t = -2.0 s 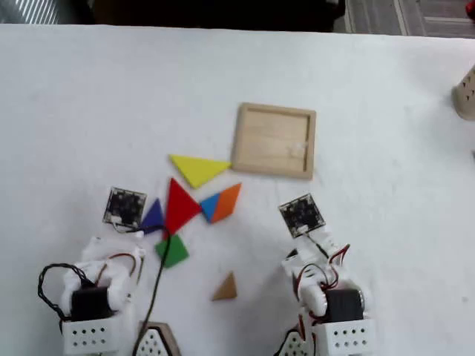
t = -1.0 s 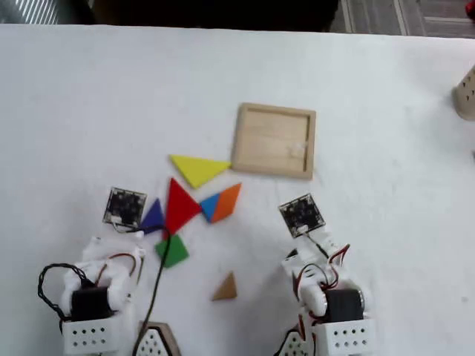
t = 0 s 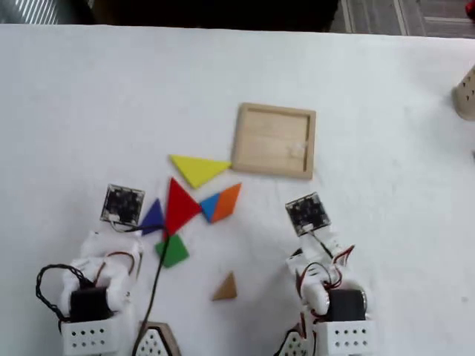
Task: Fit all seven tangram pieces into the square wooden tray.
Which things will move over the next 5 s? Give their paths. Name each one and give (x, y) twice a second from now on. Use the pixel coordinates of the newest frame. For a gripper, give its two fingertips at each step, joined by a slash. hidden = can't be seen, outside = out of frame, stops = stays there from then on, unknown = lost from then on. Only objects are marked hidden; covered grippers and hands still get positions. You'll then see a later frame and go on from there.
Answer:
square wooden tray: (275, 141) (275, 141) (275, 141) (275, 141) (275, 141) (284, 160) (300, 176) (304, 181) (307, 183) (304, 186) (301, 190)
left gripper: (117, 267)/(123, 268) (120, 230)/(130, 231) (135, 181)/(153, 182) (202, 143)/(214, 145) (230, 145)/(237, 148) (244, 164)/(250, 166) (258, 179)/(263, 182) (258, 186)/(264, 189) (248, 198)/(255, 201) (218, 194)/(228, 197) (187, 190)/(201, 194)
right gripper: (312, 264)/(318, 262) (333, 262)/(339, 261) stops

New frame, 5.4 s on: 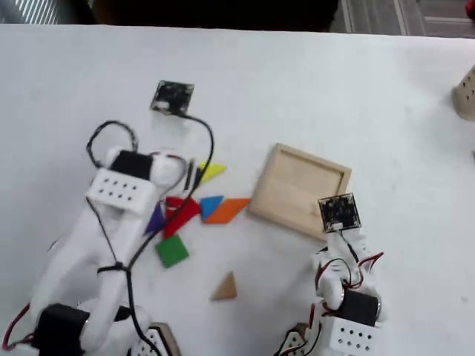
purple triangle: (151, 221) (151, 221) (151, 221) (151, 221) (133, 215) (128, 212) (130, 217) (131, 218) (139, 210) (151, 195) (161, 184)
large red triangle: (180, 208) (180, 208) (180, 208) (177, 202) (167, 191) stops
left gripper: (163, 186)/(180, 191) (144, 206)/(171, 217) (132, 224)/(165, 240) (135, 216)/(171, 228) (112, 208)/(149, 217) (97, 202)/(135, 208) (114, 210)/(151, 225) (121, 215)/(148, 229) (131, 207)/(153, 220) (143, 192)/(162, 202) (168, 181)/(184, 189)

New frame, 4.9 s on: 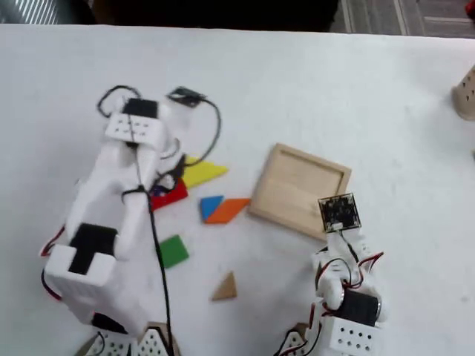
purple triangle: (161, 184) hidden hidden (294, 195) (295, 195) (295, 196) (295, 196) (295, 196) (295, 196) (294, 196) (288, 198)
left gripper: (154, 180)/(170, 188) (225, 182)/(238, 193) (281, 184)/(294, 201) (266, 191)/(284, 218) (198, 205)/(225, 224) (130, 219)/(166, 231) (121, 225)/(145, 232) (111, 231)/(123, 234) (108, 233)/(114, 235) stops
right gripper: (333, 263)/(339, 262) (339, 263)/(345, 262) (344, 263)/(350, 263) (344, 263)/(350, 262) (345, 263)/(351, 262) (345, 263)/(351, 262) (333, 234)/(339, 232) (320, 204)/(326, 203) (317, 195)/(323, 193) (319, 198)/(325, 197) (315, 200)/(321, 199)

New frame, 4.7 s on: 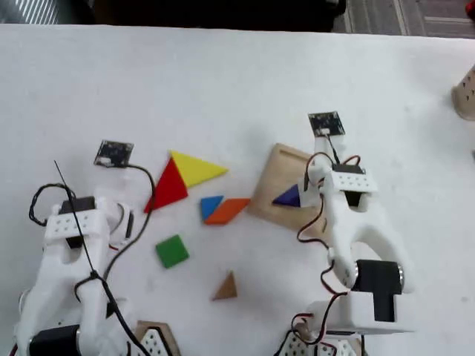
purple triangle: (294, 196) (283, 200) (276, 203) (275, 205) (272, 202) (272, 197) (271, 194) (271, 193) (271, 192) (272, 194) (278, 201)
right gripper: (320, 199)/(326, 198) (312, 202)/(318, 200) (305, 206)/(311, 204) (301, 213)/(307, 211) (297, 211)/(303, 209) (304, 207)/(310, 205) (297, 210)/(303, 209) (301, 202)/(307, 201) (295, 192)/(301, 191) (282, 189)/(288, 187) (288, 193)/(294, 192)

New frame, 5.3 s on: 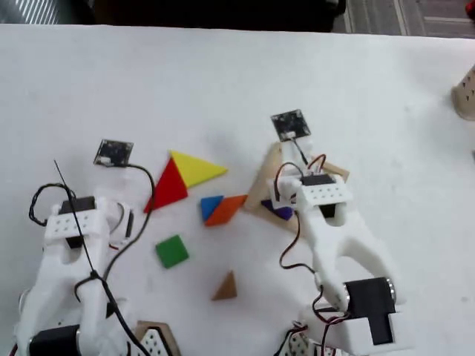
square wooden tray: (295, 191) (295, 191) (295, 192) (297, 196) (298, 200) (299, 205) (302, 210) (303, 210) (303, 210) (303, 210) (292, 224)
purple triangle: (282, 205) hidden (304, 216) hidden hidden hidden hidden hidden (325, 235) (325, 235) (313, 248)
right gripper: (291, 196)/(297, 194) (285, 208)/(291, 205) (301, 214)/(307, 211) (302, 219)/(308, 216) (303, 225)/(309, 222) (304, 231)/(310, 228) (307, 236)/(313, 233) (323, 223)/(329, 221) (336, 209)/(342, 208) (336, 205)/(342, 205) (335, 214)/(341, 214)

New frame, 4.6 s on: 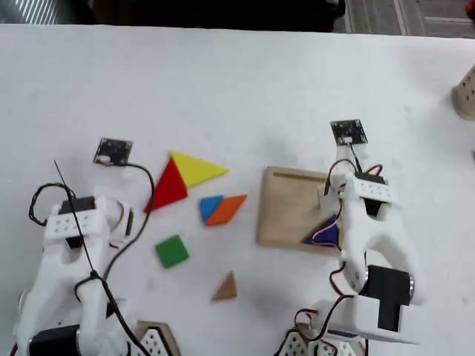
square wooden tray: (303, 210) (292, 227) (291, 242) (291, 248) stops
purple triangle: (325, 235) (313, 252) (314, 267) (315, 274) stops
left gripper: (108, 234)/(114, 236) (108, 234)/(114, 236) (108, 234)/(114, 236) (108, 234)/(114, 236) (110, 205)/(136, 207) (135, 170)/(169, 173) (149, 163)/(181, 168) (154, 179)/(183, 188) (174, 194)/(200, 206) (205, 205)/(226, 220) (210, 210)/(231, 225)
right gripper: (336, 205)/(342, 204) (335, 218)/(341, 217) (339, 234)/(345, 233) (345, 240)/(351, 240) (347, 240)/(353, 240) (347, 240)/(353, 240) (347, 240)/(353, 240) (347, 240)/(353, 240) (347, 240)/(353, 240) (347, 240)/(353, 240) (358, 252)/(364, 253)

